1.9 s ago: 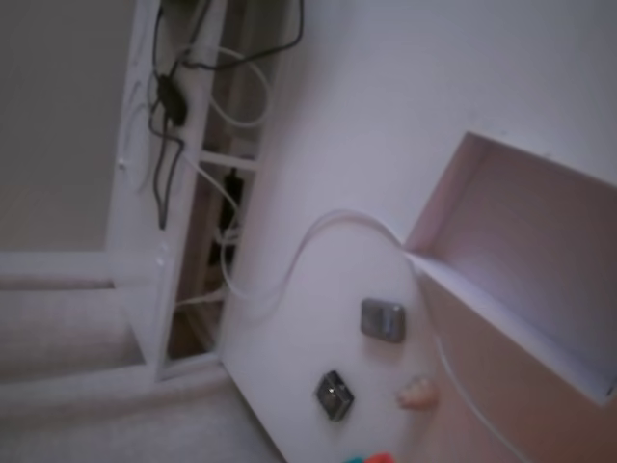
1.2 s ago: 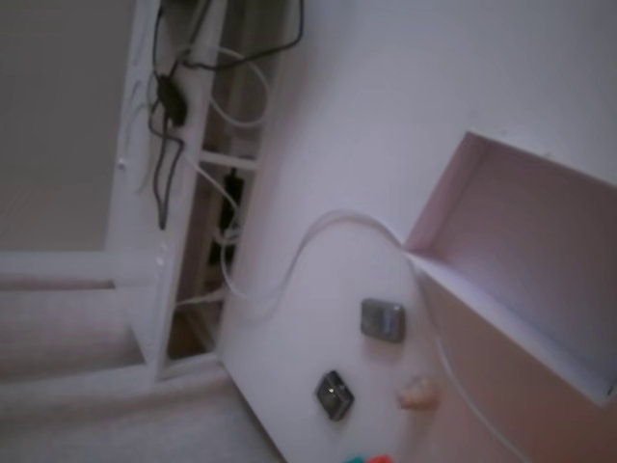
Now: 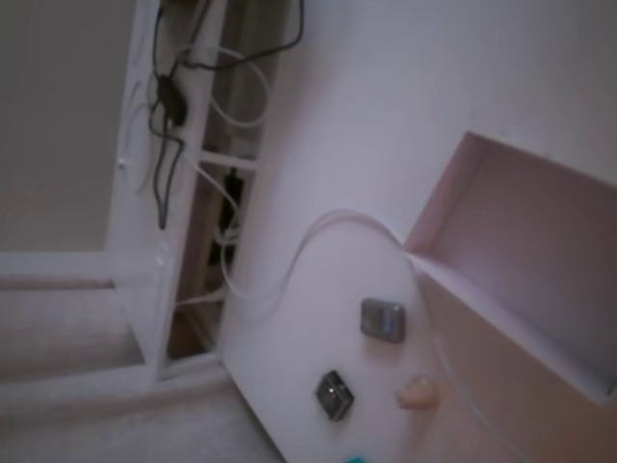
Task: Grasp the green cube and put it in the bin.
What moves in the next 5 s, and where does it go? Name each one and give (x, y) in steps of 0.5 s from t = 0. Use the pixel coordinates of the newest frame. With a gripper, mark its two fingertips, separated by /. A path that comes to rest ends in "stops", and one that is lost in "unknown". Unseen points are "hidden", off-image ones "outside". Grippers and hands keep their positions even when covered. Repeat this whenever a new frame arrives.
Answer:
green dental floss case: (358, 461) (358, 461) (358, 461) (358, 461) (358, 461) (361, 461) (362, 461) (349, 453) (227, 414) (350, 317) (470, 247)
orange robot gripper: outside outside outside outside (352, 461)/(376, 461) outside outside (332, 461)/(362, 449) (211, 425)/(250, 406) (321, 307)/(376, 321) (431, 223)/(496, 261)

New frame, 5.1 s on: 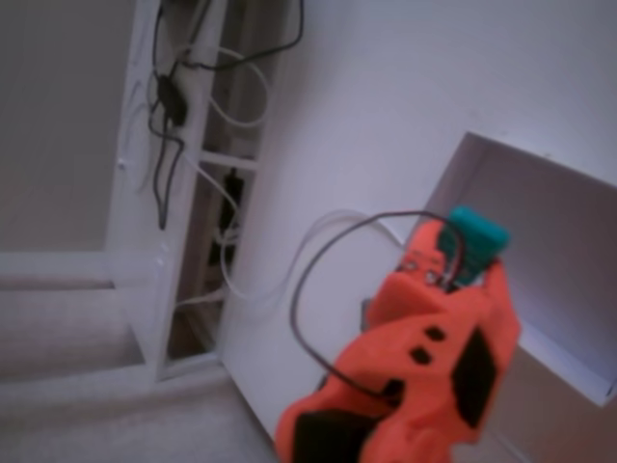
green dental floss case: (472, 245) (487, 214) stops
orange robot gripper: (433, 222)/(497, 258) (308, 237)/(416, 267) (166, 417)/(171, 412) (247, 432)/(253, 428) (327, 448)/(336, 445) (376, 458)/(386, 455) stops

